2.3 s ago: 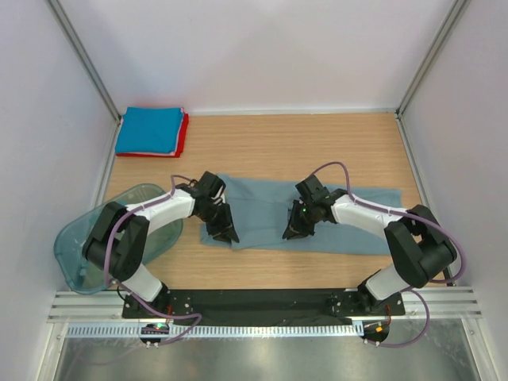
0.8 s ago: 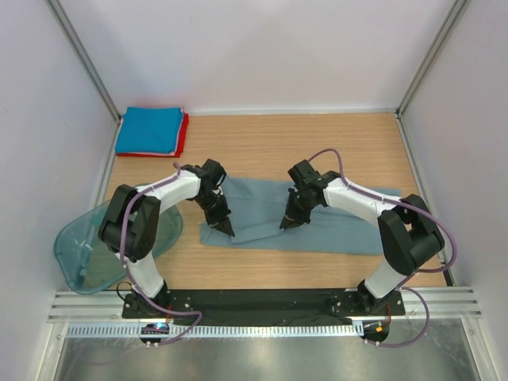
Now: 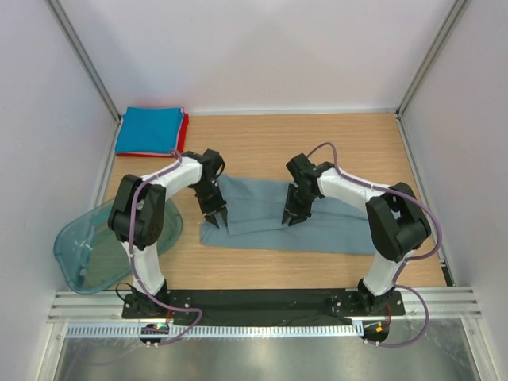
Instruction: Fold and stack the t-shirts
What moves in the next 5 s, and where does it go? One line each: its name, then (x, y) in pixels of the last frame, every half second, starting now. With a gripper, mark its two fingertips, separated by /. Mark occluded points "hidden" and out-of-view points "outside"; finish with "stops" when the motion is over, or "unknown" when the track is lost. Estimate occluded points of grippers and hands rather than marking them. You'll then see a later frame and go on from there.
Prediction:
robot's left gripper: (220, 226)/(226, 224) (233, 174)/(238, 171) (219, 177)/(224, 174) (215, 176)/(220, 173) (214, 167)/(221, 163) (221, 179)/(227, 175) (222, 177)/(228, 174) (224, 174)/(230, 171) (225, 166)/(232, 162) (215, 184)/(223, 181) (219, 192)/(226, 189)
robot's right gripper: (283, 222)/(289, 224) (324, 189)/(329, 192) (362, 191)/(366, 194) (364, 178)/(370, 183) (388, 181)/(396, 187) (387, 205)/(395, 210) (395, 211)/(399, 214) (405, 220)/(405, 220) (397, 211)/(407, 221) (370, 188)/(386, 198) (385, 211)/(393, 218)

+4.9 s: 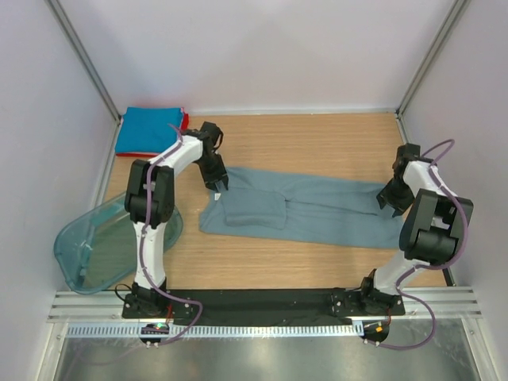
grey-blue t-shirt: (301, 207) (302, 204) (313, 191) (313, 190) (313, 190) (312, 190) (304, 189) (292, 184) (288, 182) stops
robot's left gripper: (219, 191)/(227, 189) (226, 177)/(233, 174) (252, 141)/(257, 136) (239, 151)/(245, 146) (257, 187)/(262, 184) (258, 190)/(263, 187) (250, 183)/(250, 183) (235, 161)/(238, 158) (246, 199)/(253, 197) (299, 243)/(307, 240) (312, 255)/(322, 252)
robot's right gripper: (383, 208)/(394, 216) (384, 202)/(398, 213) (356, 185)/(373, 199) (337, 196)/(355, 207) (333, 196)/(352, 205) (333, 193)/(354, 201) (338, 190)/(360, 198) (340, 199)/(361, 206) (339, 207)/(360, 214) (353, 190)/(373, 202) (357, 195)/(378, 207)

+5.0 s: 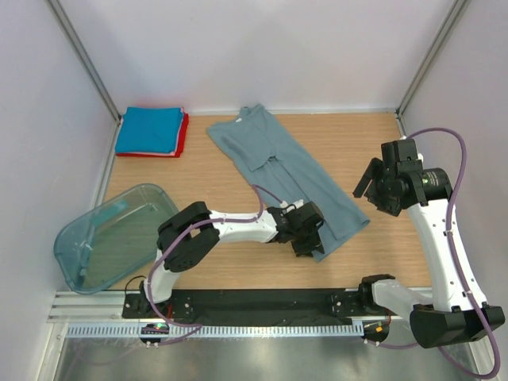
grey-blue t-shirt: (288, 182) (288, 182) (280, 187) (268, 197) (264, 200) stops
robot's left gripper: (313, 255)/(323, 251) (313, 257)/(314, 257) (289, 268)/(289, 268) (246, 280)/(246, 280) (227, 273)/(237, 272) (268, 255)/(275, 252) (272, 263)/(279, 261) (272, 267)/(279, 265) (271, 268)/(277, 267) (277, 267)/(277, 267) (276, 269)/(276, 269)
robot's right gripper: (357, 195)/(378, 207) (358, 196)/(380, 207) (354, 209)/(375, 219) (333, 245)/(350, 253) (312, 256)/(328, 261) (307, 264)/(322, 267) (304, 263)/(319, 266) (313, 268)/(319, 269) stops

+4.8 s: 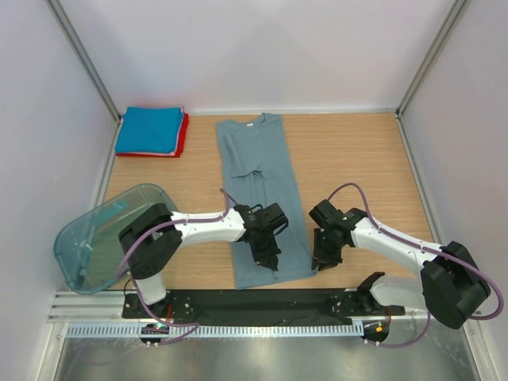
robot's left gripper: (276, 269)/(276, 269) (278, 268)/(278, 268) (279, 268)/(279, 268) (278, 270)/(278, 270) (277, 270)/(277, 270) (275, 273)/(275, 273) (271, 271)/(275, 270) (234, 262)/(241, 259) (231, 277)/(241, 272) (236, 283)/(245, 277) (240, 285)/(246, 281)
robot's right gripper: (313, 267)/(319, 269) (319, 263)/(319, 263) (306, 252)/(317, 255) (311, 267)/(320, 269) (314, 268)/(314, 268) (319, 265)/(320, 265) (319, 263)/(330, 266) (312, 260)/(312, 260) (302, 253)/(316, 257) (308, 261)/(324, 266) (310, 270)/(323, 275)

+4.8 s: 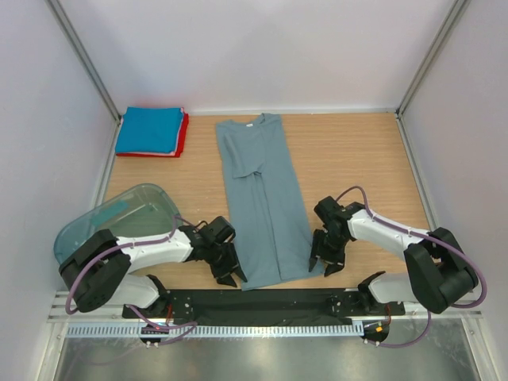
grey-blue t-shirt: (267, 200) (267, 200) (266, 198) (265, 196) (262, 182) (261, 170) stops
robot's left gripper: (237, 284)/(245, 280) (244, 283)/(245, 283) (244, 281)/(244, 281) (247, 270)/(247, 270) (249, 225)/(249, 225) (234, 182)/(234, 182) (232, 178)/(232, 178) (233, 176)/(233, 176) stops
robot's right gripper: (310, 270)/(324, 275) (314, 271)/(319, 273) (316, 271)/(316, 271) (313, 256)/(314, 256) (303, 222)/(303, 222) (290, 177)/(291, 177) (288, 168)/(288, 168) (288, 172)/(288, 172) (288, 168)/(288, 168) stops

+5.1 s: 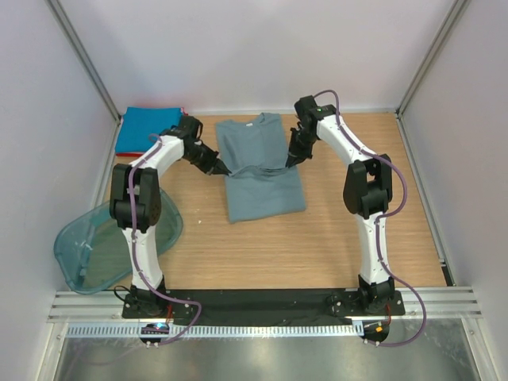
grey-blue t-shirt: (260, 167) (260, 165) (260, 165) (260, 165) (260, 165) (260, 165) (260, 165) (260, 165) (261, 167) (263, 173) (266, 181)
robot's left gripper: (230, 173)/(230, 173) (228, 170)/(228, 170) (226, 167)/(227, 164) (225, 160)/(227, 156) (227, 163)/(229, 161) (218, 154)/(221, 151) (225, 187)/(229, 184) (223, 215)/(229, 211) (226, 219)/(228, 218) (226, 228)/(226, 228) (225, 245)/(226, 245)
robot's right gripper: (288, 166)/(288, 166) (288, 157)/(288, 157) (281, 154)/(288, 157) (288, 157)/(291, 158) (283, 158)/(290, 161) (287, 156)/(300, 161) (292, 190)/(303, 194) (294, 201)/(301, 204) (298, 208)/(299, 209) (304, 219)/(304, 219) (306, 236)/(307, 236)

